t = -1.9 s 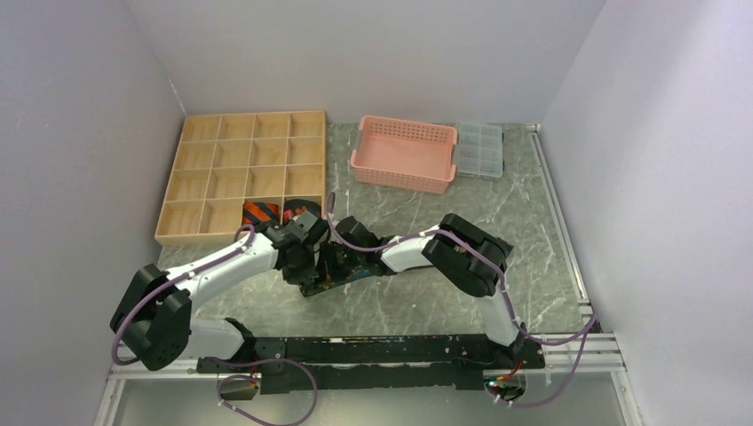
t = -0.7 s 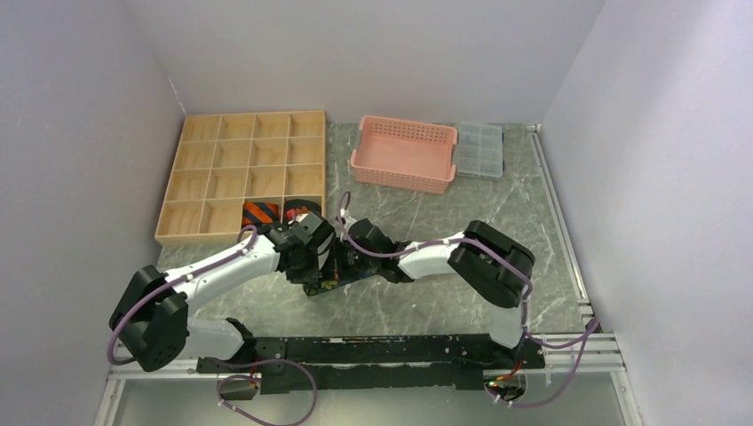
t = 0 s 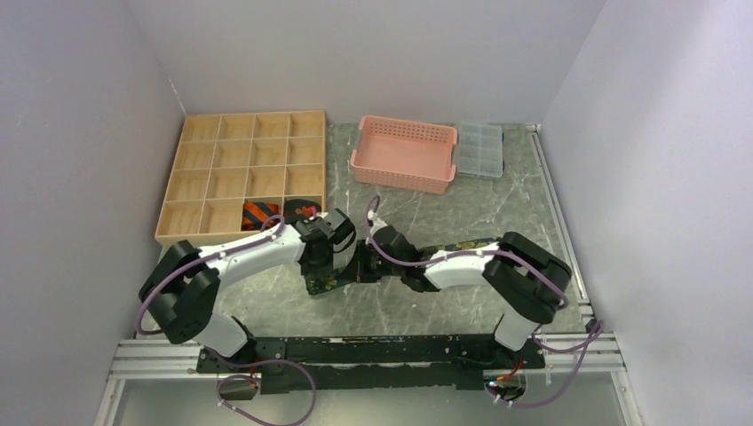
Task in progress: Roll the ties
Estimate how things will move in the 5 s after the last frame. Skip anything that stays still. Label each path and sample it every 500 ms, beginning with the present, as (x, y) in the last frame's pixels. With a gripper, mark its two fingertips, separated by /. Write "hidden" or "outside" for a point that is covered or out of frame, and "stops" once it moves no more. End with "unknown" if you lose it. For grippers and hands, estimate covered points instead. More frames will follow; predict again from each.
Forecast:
robot's left gripper: (318, 279)/(321, 279) (328, 277)/(330, 277) (332, 280)/(346, 282) (330, 271)/(351, 271) (290, 287)/(315, 277) (302, 287)/(322, 275) (308, 283)/(327, 271) (309, 283)/(327, 273) (311, 285)/(328, 276) (308, 286)/(323, 279) (309, 287)/(320, 281)
robot's right gripper: (341, 276)/(341, 276) (370, 269)/(370, 269) (380, 268)/(380, 268) (377, 274)/(383, 273) (339, 266)/(350, 262) (343, 274)/(354, 270) (337, 271)/(348, 267) (337, 274)/(347, 273) (331, 277)/(338, 277) (327, 279)/(331, 280) (328, 279)/(331, 280)

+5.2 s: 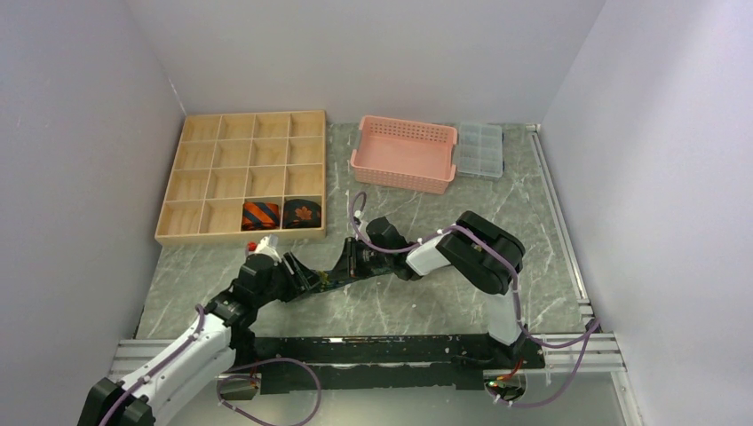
robot's left gripper: (310, 284)/(321, 277) (312, 281)/(319, 275) (316, 274)/(316, 274) (304, 278)/(305, 277) (292, 275)/(294, 275) (296, 269)/(297, 269) (316, 272)/(316, 272) (323, 275)/(337, 278) (311, 269)/(338, 267) (288, 287)/(305, 273) (298, 281)/(312, 268)
robot's right gripper: (328, 279)/(331, 280) (328, 280)/(331, 280) (329, 275)/(338, 276) (357, 256)/(375, 255) (378, 259)/(397, 258) (400, 254)/(419, 255) (411, 258)/(432, 259) (412, 260)/(433, 261) (393, 265)/(416, 262) (338, 266)/(356, 263) (327, 266)/(341, 264)

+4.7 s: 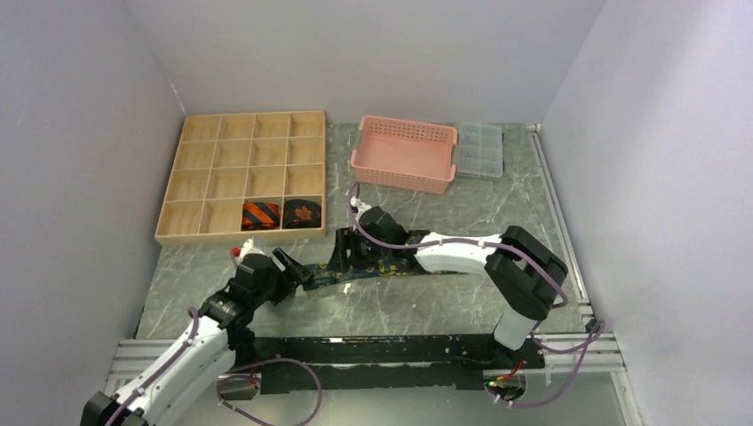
blue tie with yellow flowers: (395, 267) (394, 268) (391, 268) (388, 268) (388, 268) (389, 267) (390, 267) (391, 267) (395, 266) (398, 266) (378, 270)
robot's left gripper: (294, 285)/(310, 271) (299, 283)/(313, 270) (304, 283)/(318, 272) (312, 278)/(321, 272) (317, 275)/(318, 275) (307, 273)/(308, 273) (307, 271)/(309, 271) (316, 266)/(317, 266) (332, 264)/(334, 264) (342, 264)/(344, 264) (308, 266)/(310, 267)
robot's right gripper: (328, 268)/(345, 265) (328, 268)/(341, 267) (332, 272)/(341, 271) (332, 272)/(340, 271) (332, 271)/(343, 270) (358, 252)/(378, 250) (392, 260)/(413, 258) (402, 262)/(423, 261) (412, 264)/(434, 264) stops

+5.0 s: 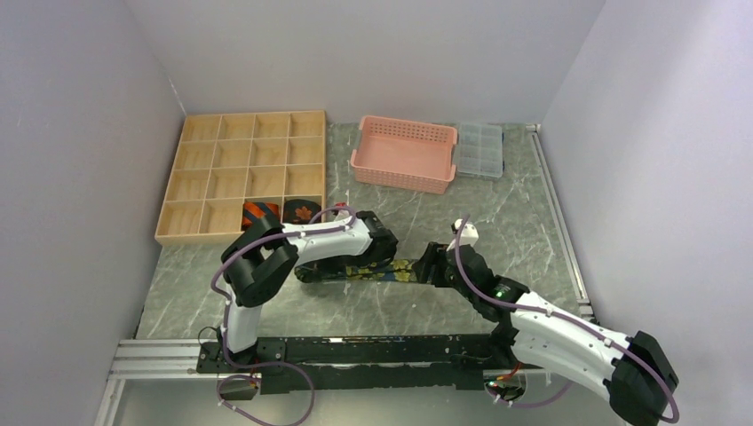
robot's left gripper: (306, 265)/(308, 266) (315, 266)/(317, 266) (326, 269)/(337, 273) (333, 269)/(356, 273) (291, 261)/(314, 251) (294, 271)/(310, 257) (299, 268)/(313, 255) (309, 266)/(322, 256) (318, 264)/(327, 257) (323, 266)/(328, 262) (325, 270)/(330, 267)
robot's right gripper: (414, 265)/(435, 266) (420, 264)/(440, 266) (423, 265)/(444, 267) (424, 268)/(445, 271) (388, 268)/(407, 267) (336, 262)/(353, 260) (329, 264)/(341, 263) (335, 268)/(346, 268) stops

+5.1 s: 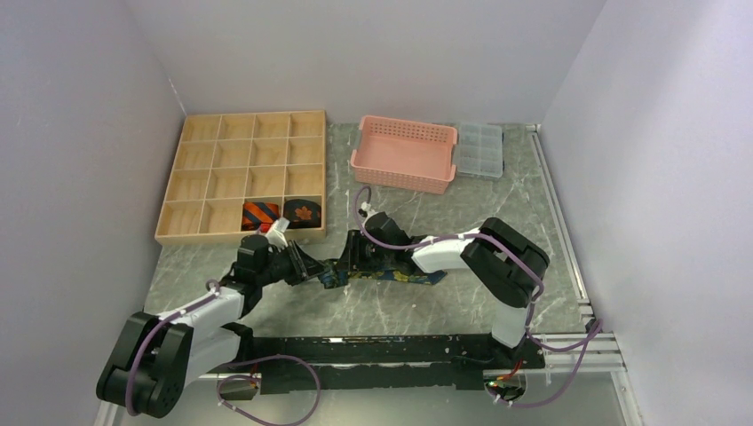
robot's left gripper: (327, 269)/(328, 269) (323, 267)/(324, 266) (309, 263)/(310, 263) (309, 261)/(309, 261) (323, 259)/(323, 259) (339, 263)/(340, 263) (349, 261)/(366, 263) (337, 258)/(360, 257) (313, 283)/(328, 280) (310, 272)/(329, 267) (315, 264)/(330, 256)
robot's right gripper: (336, 268)/(345, 268) (339, 263)/(355, 264) (358, 263)/(374, 262) (383, 268)/(399, 268) (393, 268)/(409, 269) (398, 268)/(414, 269) (401, 269)/(417, 270) (394, 267)/(413, 267) (368, 252)/(386, 253) (353, 254)/(372, 255) (344, 260)/(359, 261)

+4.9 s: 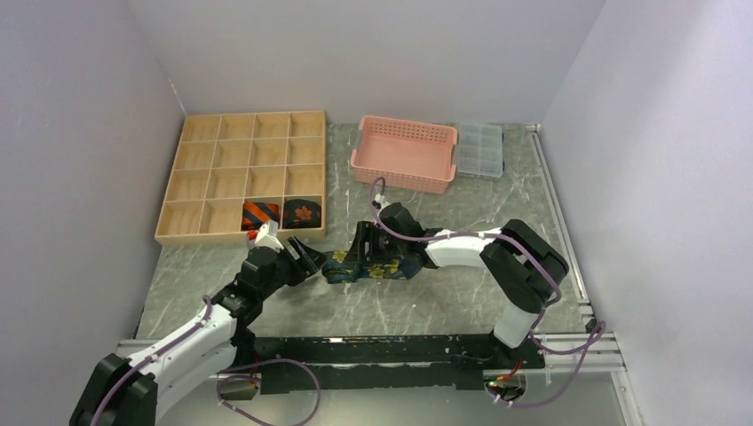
blue tie with yellow flowers: (368, 267) (365, 267) (353, 264) (345, 261) (346, 261) (347, 260) (346, 251) (345, 239) stops
robot's left gripper: (313, 265)/(328, 256) (317, 269)/(331, 261) (296, 268)/(309, 260) (304, 289)/(308, 286) (322, 304)/(322, 304) (327, 284)/(327, 284) (321, 260)/(321, 260) (330, 256)/(330, 256) (316, 272)/(316, 272) (322, 258)/(322, 258) (320, 257)/(320, 257)
robot's right gripper: (345, 260)/(362, 261) (340, 263)/(349, 263) (327, 261)/(335, 261) (317, 256)/(334, 255) (344, 243)/(365, 240) (377, 240)/(400, 239) (382, 242)/(404, 241) (383, 246)/(405, 245) (378, 251)/(399, 250) (378, 252)/(399, 251) (365, 251)/(387, 248)

